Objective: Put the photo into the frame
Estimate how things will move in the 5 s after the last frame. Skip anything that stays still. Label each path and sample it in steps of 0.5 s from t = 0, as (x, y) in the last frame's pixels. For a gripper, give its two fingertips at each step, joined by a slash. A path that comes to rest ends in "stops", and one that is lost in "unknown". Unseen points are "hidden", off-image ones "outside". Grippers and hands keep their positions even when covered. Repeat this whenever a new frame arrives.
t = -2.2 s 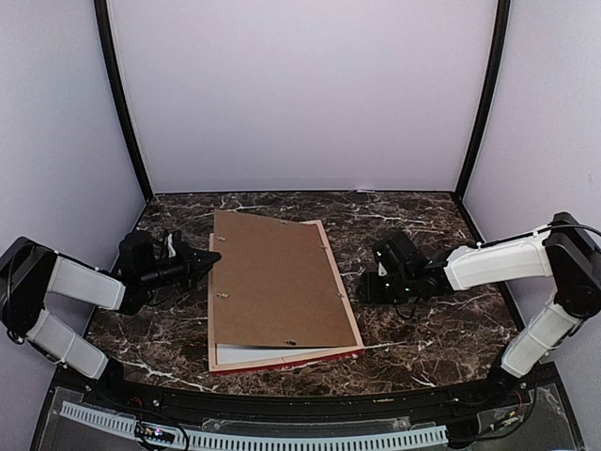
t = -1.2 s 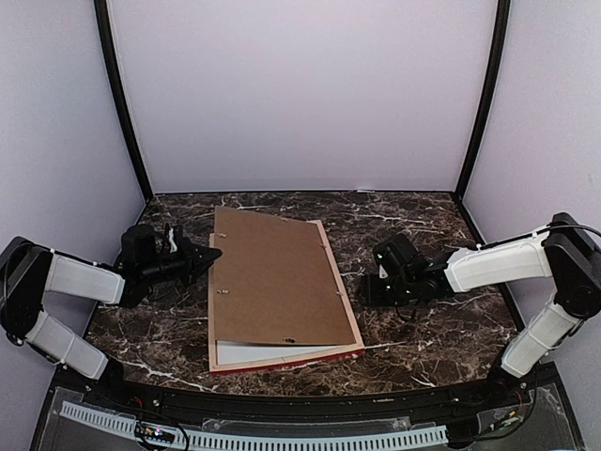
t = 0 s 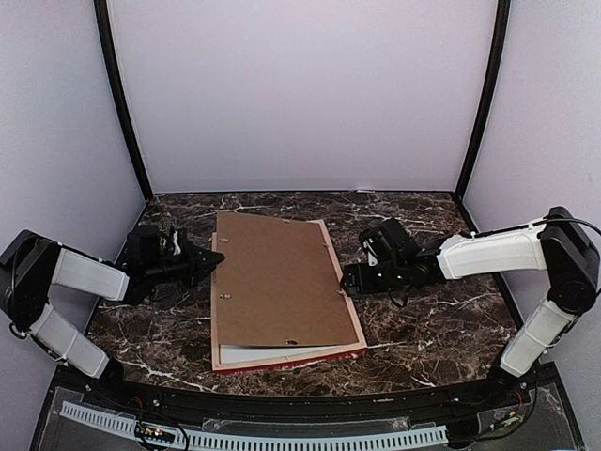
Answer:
wooden picture frame with red edge: (278, 291) (282, 291) (283, 291) (283, 292) (283, 294) (283, 294) (283, 294) (284, 294) (287, 294) stops
brown backing board: (277, 281) (281, 286) (282, 287) (283, 287) (283, 291) (283, 292) (283, 292) (284, 292) (287, 293) stops
white photo sheet: (278, 292) (282, 292) (283, 292) (283, 293) (283, 295) (283, 295) (283, 295) (284, 295) (287, 295) stops
robot's left gripper: (223, 260)/(224, 257) (225, 274)/(228, 265) (226, 276)/(229, 267) (228, 277)/(232, 268) (232, 272)/(236, 263) (231, 275)/(238, 263) (230, 278)/(239, 263) (230, 278)/(240, 262) (234, 282)/(244, 266) (239, 283)/(249, 268) (240, 284)/(250, 269)
robot's right gripper: (342, 283)/(374, 280) (337, 285)/(368, 281) (332, 295)/(361, 291) (330, 309)/(356, 308) (330, 325)/(361, 321) (325, 304)/(356, 294) (320, 317)/(348, 303) (317, 315)/(344, 301) (334, 281)/(365, 275) (336, 273)/(365, 273) (332, 281)/(359, 281)

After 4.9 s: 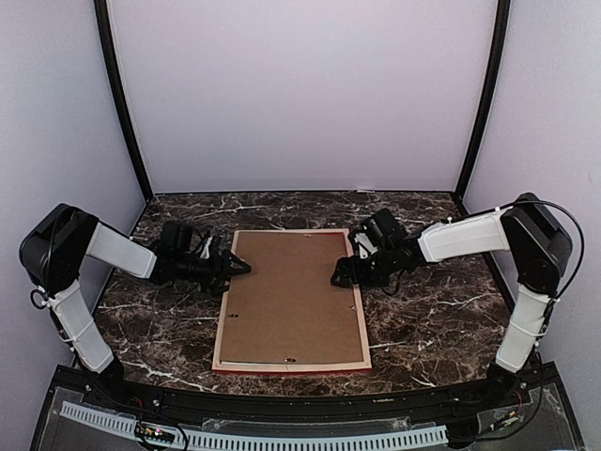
robot's right gripper: (332, 282)/(359, 282) (329, 279)/(357, 276) (330, 307)/(358, 301) (327, 312)/(355, 306) (325, 319)/(352, 313) (332, 296)/(362, 292) (338, 291)/(366, 289) (325, 284)/(352, 282) (291, 298)/(315, 294) stops

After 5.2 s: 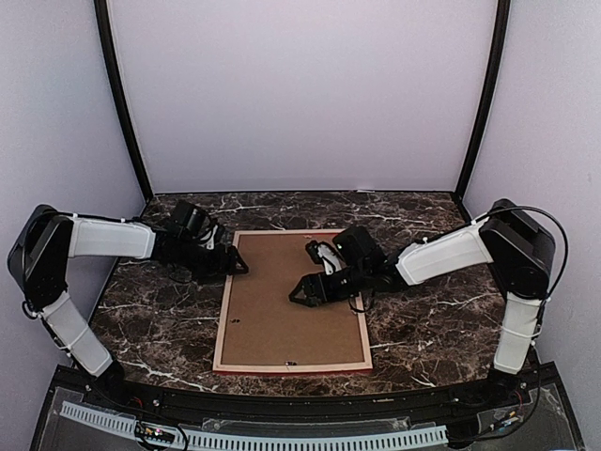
wooden picture frame with red edge: (292, 295) (293, 295) (293, 295) (293, 295) (296, 297) (304, 303) stops
brown backing board: (292, 296) (293, 296) (293, 296) (293, 296) (296, 298) (304, 304) stops
robot's left gripper: (225, 276)/(247, 268) (216, 261)/(242, 255) (214, 258)/(241, 249) (215, 260)/(240, 253) (219, 263)/(247, 264) (227, 271)/(253, 277) (231, 267)/(251, 272) (237, 267)/(250, 268) (237, 270)/(248, 270) (233, 271)/(249, 272) (226, 275)/(248, 276)
robot's right gripper: (292, 298)/(315, 295) (303, 298)/(328, 294) (339, 279)/(368, 275) (348, 289)/(366, 286) (356, 290)/(364, 289) (365, 294)/(372, 294) stops

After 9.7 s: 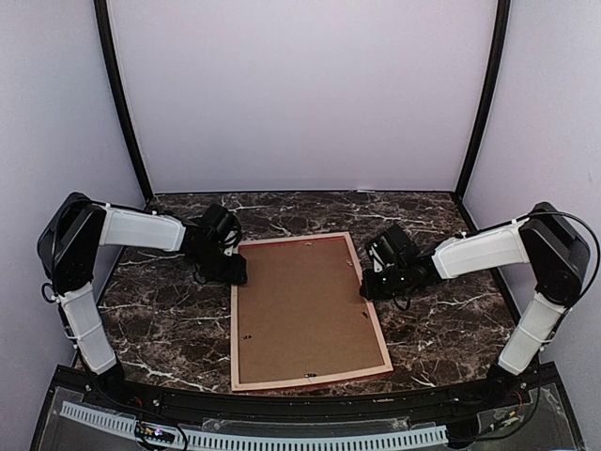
robot's left gripper: (227, 279)/(245, 281) (231, 280)/(243, 281) (231, 280)/(240, 281) (225, 284)/(247, 285) (221, 307)/(248, 311) (222, 326)/(249, 338) (222, 326)/(247, 338) (230, 327)/(246, 333) (232, 330)/(243, 332) (233, 335)/(246, 339) (231, 336)/(245, 341)

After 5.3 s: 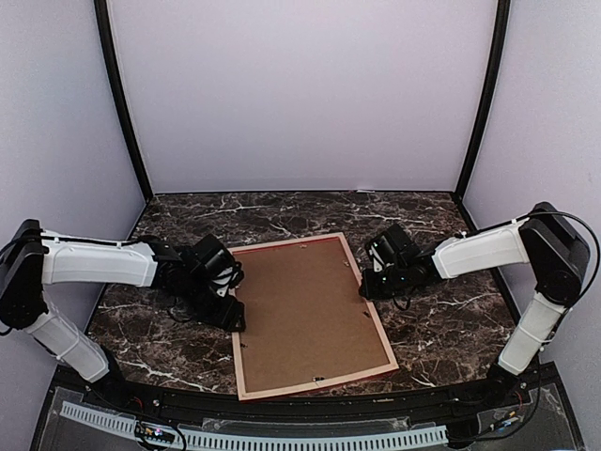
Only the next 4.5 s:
robot's left gripper: (222, 322)/(244, 328) (223, 308)/(242, 311) (231, 305)/(240, 307) (235, 299)/(243, 301) stops
robot's right gripper: (361, 292)/(366, 292) (361, 292)/(365, 292) (360, 295)/(366, 295) (362, 292)/(382, 291) (360, 275)/(379, 274) (360, 274)/(375, 272) (361, 274)/(371, 273) (361, 273)/(371, 272) (365, 268)/(375, 268) (364, 267)/(379, 267)

